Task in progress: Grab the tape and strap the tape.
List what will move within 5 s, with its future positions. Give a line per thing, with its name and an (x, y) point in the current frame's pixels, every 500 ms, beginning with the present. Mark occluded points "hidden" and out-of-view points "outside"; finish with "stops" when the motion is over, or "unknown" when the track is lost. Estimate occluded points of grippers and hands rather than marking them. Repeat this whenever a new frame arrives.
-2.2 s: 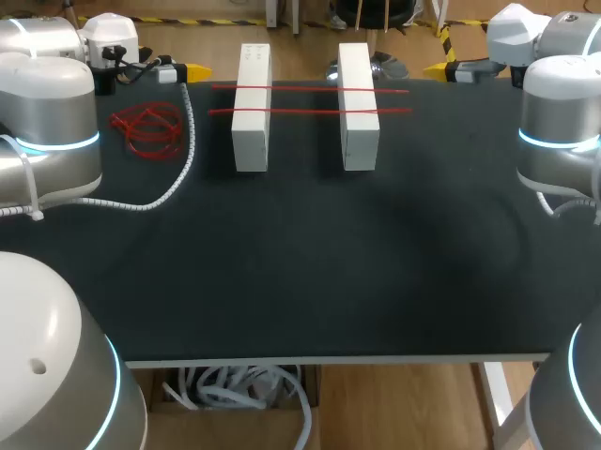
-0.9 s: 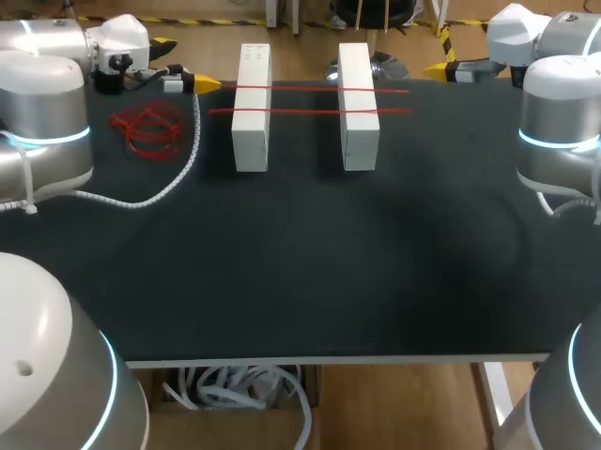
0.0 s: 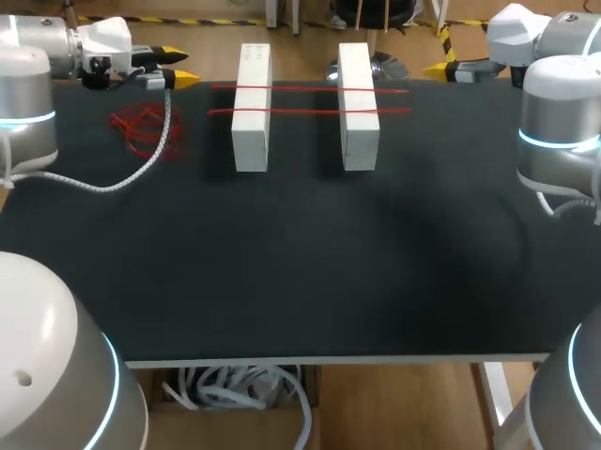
robot's left gripper: (185, 65) (187, 75) (190, 94) (205, 108) (209, 105) (210, 109) (213, 107) (210, 105) stops

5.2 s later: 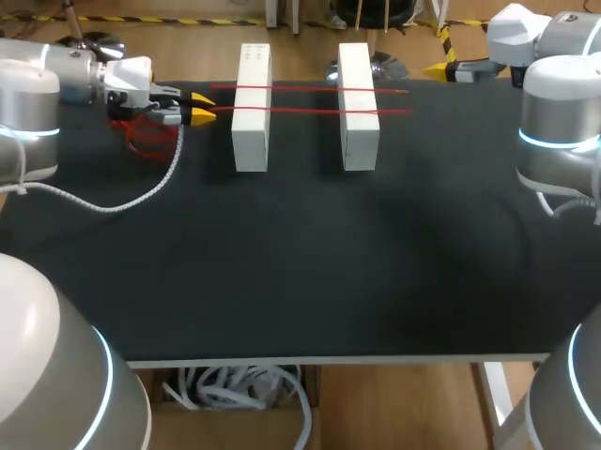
red strap tie: (310, 111) (310, 109) (310, 107) (307, 100) (302, 83) (302, 59) (304, 34) (305, 9) (369, 7) (391, 5) (403, 4)
robot's left gripper: (208, 108) (211, 109) (210, 107) (206, 97) (198, 74) (205, 54) (213, 26) (217, 8) outside outside outside

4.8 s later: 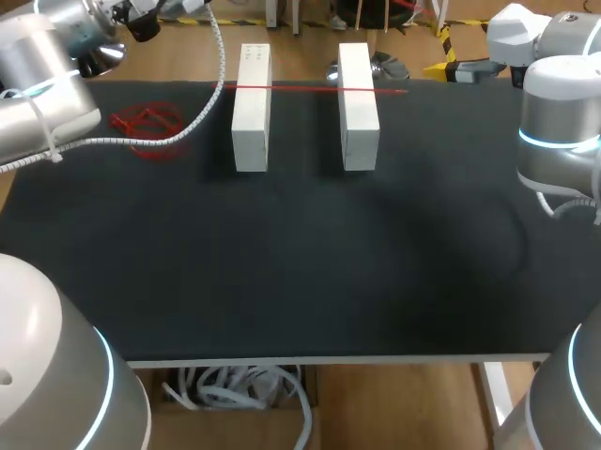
robot's right gripper: (456, 48) (456, 48) (456, 48) (456, 48) (456, 48) (456, 48) (456, 48) (453, 44) (455, 41) (448, 27) (448, 28)

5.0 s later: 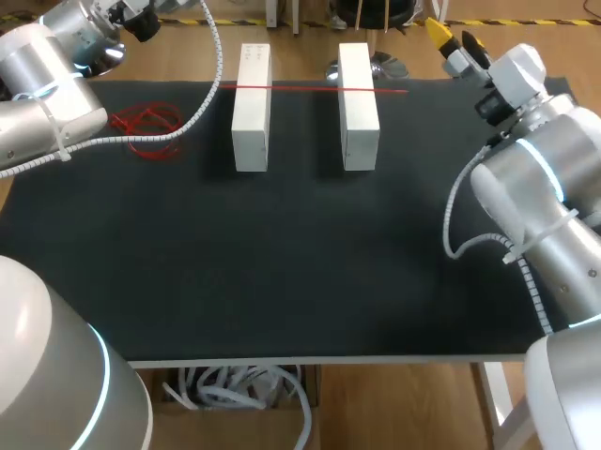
robot's right gripper: (448, 28) (451, 24) (443, 10) (430, 8) (431, 8) (431, 4) (434, 11) (432, 2) (445, 9) outside outside

